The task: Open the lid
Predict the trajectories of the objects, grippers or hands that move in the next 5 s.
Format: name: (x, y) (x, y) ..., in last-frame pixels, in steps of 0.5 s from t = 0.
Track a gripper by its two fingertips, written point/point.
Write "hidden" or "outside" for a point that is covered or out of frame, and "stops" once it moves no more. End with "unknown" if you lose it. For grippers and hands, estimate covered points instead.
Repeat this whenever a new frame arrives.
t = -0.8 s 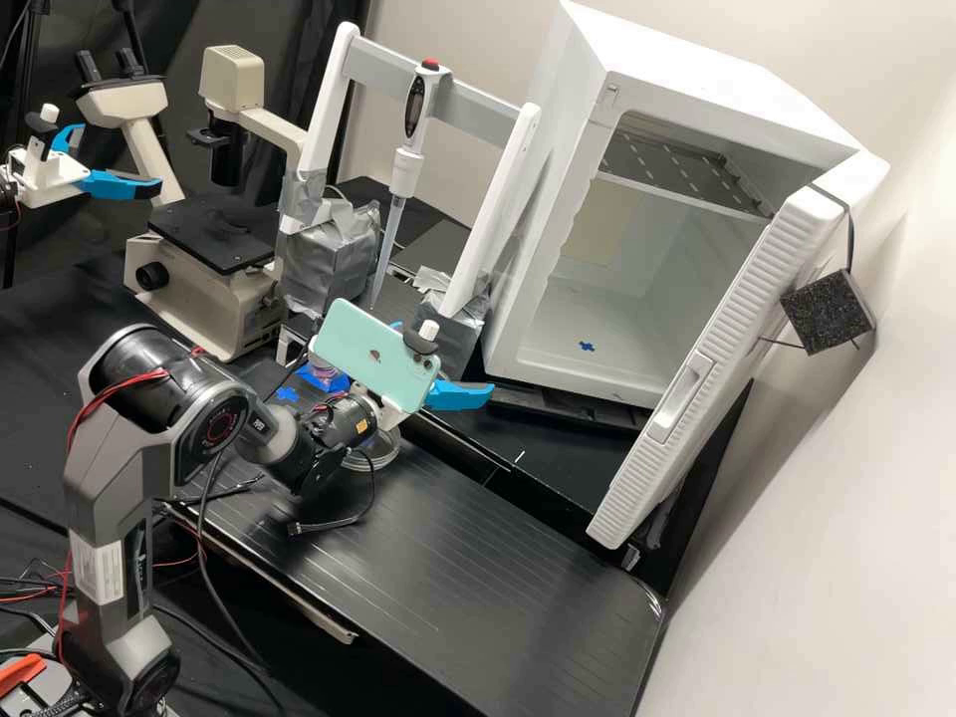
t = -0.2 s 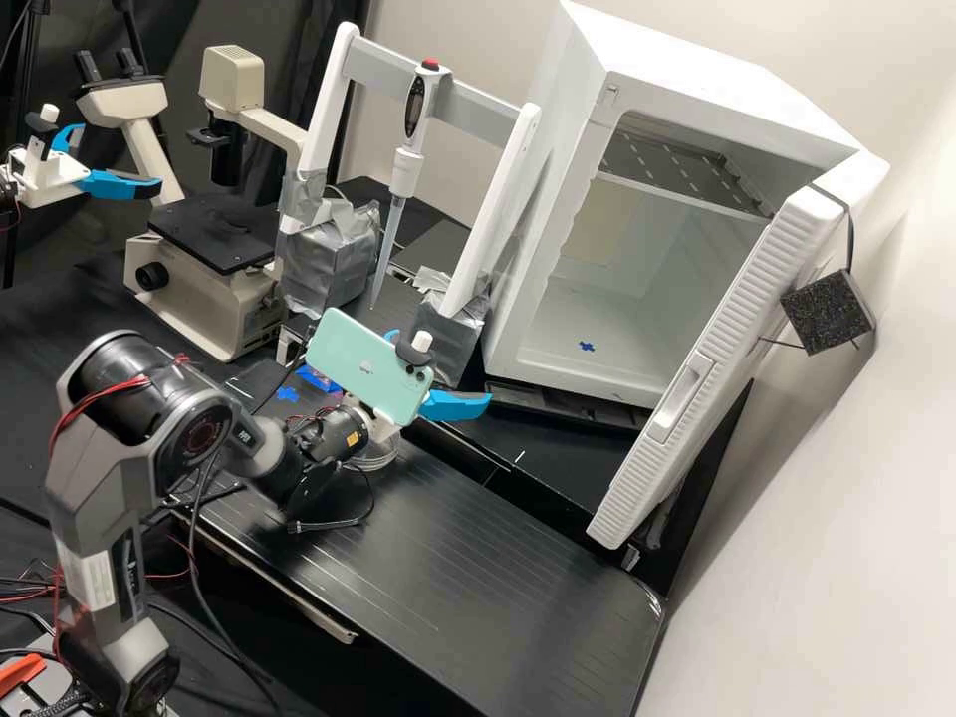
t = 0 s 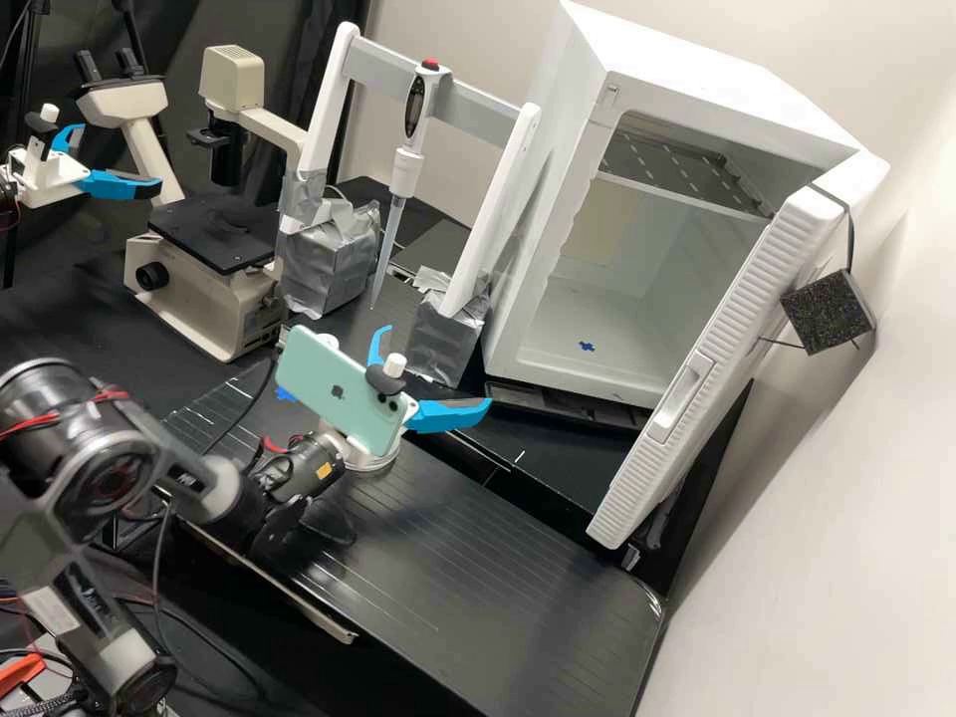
robot's right gripper: (485, 400)/(415, 346) (417, 393)/(332, 354) (434, 452)/(356, 409) (424, 449)/(343, 409) (416, 446)/(334, 409) (409, 436)/(351, 409) (404, 432)/(345, 406) (419, 442)/(337, 402) (417, 432)/(334, 396) (416, 434)/(333, 399) (429, 449)/(349, 409)

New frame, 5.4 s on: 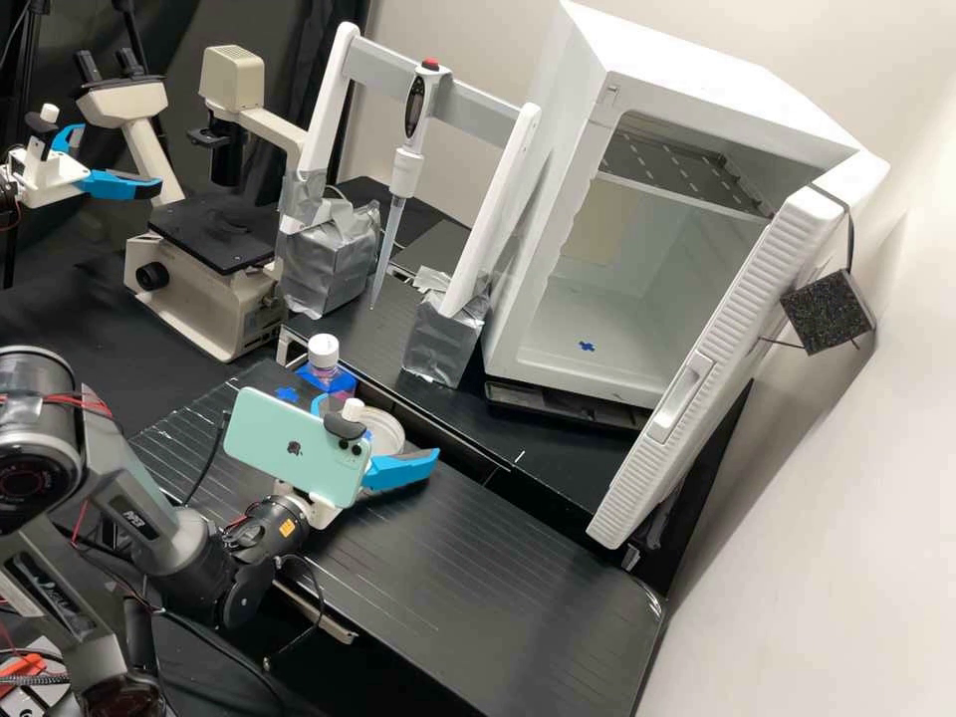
clear petri dish lid with blue mark: (367, 438) (369, 438) (370, 438) (368, 435) (381, 422) (412, 453) (447, 497) (453, 503) stops
robot's right gripper: (424, 444)/(369, 415) (422, 440)/(366, 411) (420, 440)/(364, 411) (419, 441)/(364, 411) (419, 422)/(362, 391) (482, 471)/(434, 419) (494, 523)/(452, 468) (504, 541)/(446, 466) (507, 544)/(450, 466) (503, 477)/(437, 400) (482, 438)/(409, 372)

